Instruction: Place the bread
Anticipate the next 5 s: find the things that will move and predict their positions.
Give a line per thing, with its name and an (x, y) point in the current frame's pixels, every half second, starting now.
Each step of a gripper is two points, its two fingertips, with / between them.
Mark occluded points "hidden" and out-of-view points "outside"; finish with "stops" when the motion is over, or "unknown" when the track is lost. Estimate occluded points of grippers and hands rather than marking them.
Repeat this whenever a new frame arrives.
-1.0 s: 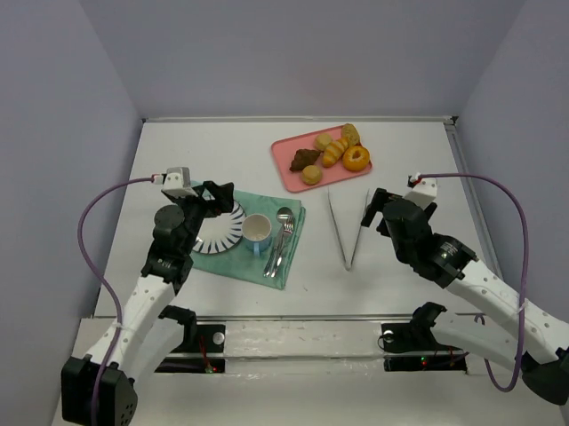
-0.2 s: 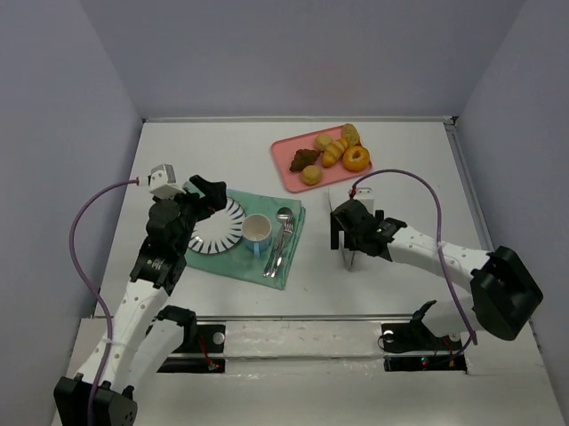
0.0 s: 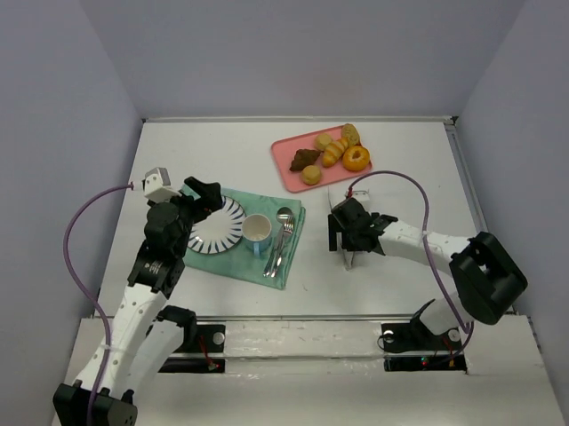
metal tongs: (349, 231) (351, 224) (351, 198) (335, 192) (326, 188) (323, 184) (320, 171) (250, 210) (240, 226) (251, 205) (320, 161)
round yellow bun: (311, 175) (311, 175) (311, 175) (312, 174) (311, 174) (307, 166) (295, 148) (217, 202) (209, 230) stops
robot's left gripper: (191, 194)/(217, 183) (187, 196)/(212, 184) (184, 199)/(209, 185) (184, 204)/(208, 189) (184, 205)/(208, 190) (182, 206)/(206, 190) (182, 206)/(206, 190) (176, 208)/(199, 190) stops
robot's right gripper: (336, 244)/(364, 242) (344, 231)/(353, 232) (345, 207)/(350, 207) (327, 199)/(340, 197) (321, 192)/(338, 188) (324, 198)/(334, 196) (315, 181)/(324, 177) (253, 221)/(258, 214) (242, 234)/(251, 219) (249, 210)/(259, 200) (310, 166)/(327, 168)

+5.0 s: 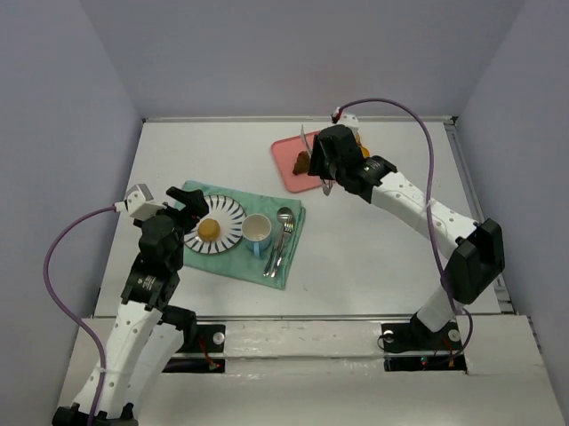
metal tongs: (320, 161) (309, 174) (304, 175) (305, 174) (293, 180) (253, 204) (249, 208) (253, 201) (283, 181) (339, 219) (338, 240)
dark brown croissant: (307, 162) (307, 162) hidden hidden hidden (221, 201) (221, 206) stops
robot's right gripper: (310, 164)/(327, 166) (301, 176)/(318, 181) (296, 180)/(314, 186) (302, 179)/(310, 182) (301, 167)/(312, 168) (255, 207)/(262, 200) (245, 218)/(253, 207) (244, 216)/(254, 204) (285, 172)/(299, 167) (335, 232)/(349, 231) (327, 233)/(355, 234)

